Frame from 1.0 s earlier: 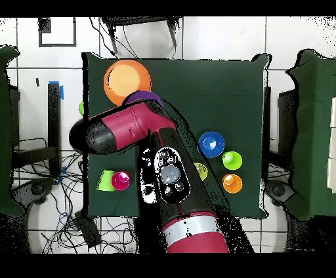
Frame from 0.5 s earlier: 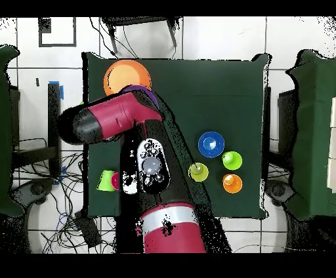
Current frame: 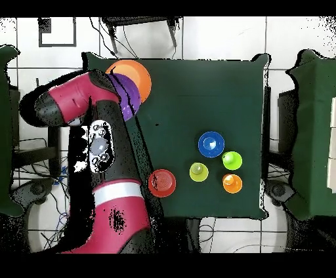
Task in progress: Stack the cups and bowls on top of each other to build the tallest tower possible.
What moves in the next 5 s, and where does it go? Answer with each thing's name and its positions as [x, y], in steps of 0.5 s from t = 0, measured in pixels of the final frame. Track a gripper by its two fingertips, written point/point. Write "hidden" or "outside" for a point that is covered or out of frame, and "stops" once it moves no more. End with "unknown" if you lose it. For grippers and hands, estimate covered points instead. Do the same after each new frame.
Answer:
purple bowl: [117, 98] [108, 86] [115, 73] [116, 73] [111, 75] [111, 73] [114, 67] [115, 61] [119, 74] [129, 82] [132, 79]
robot gripper: [102, 102]/[101, 104] [93, 89]/[92, 91] [100, 75]/[99, 78] [102, 75]/[101, 77] [97, 76]/[96, 78] [96, 73]/[95, 75] [101, 67]/[99, 70] [102, 61]/[100, 65] [106, 73]/[104, 76] [116, 81]/[114, 83] [119, 78]/[117, 80]

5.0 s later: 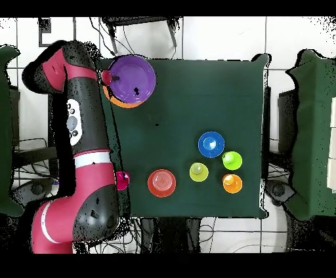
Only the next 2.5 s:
purple bowl: [132, 79] [127, 79] [124, 77] stops
robot gripper: [119, 78]/[117, 80] [115, 80]/[112, 81] [112, 79]/[110, 80] [114, 80]/[107, 81] [111, 82]/[105, 82] [111, 82]/[104, 82]

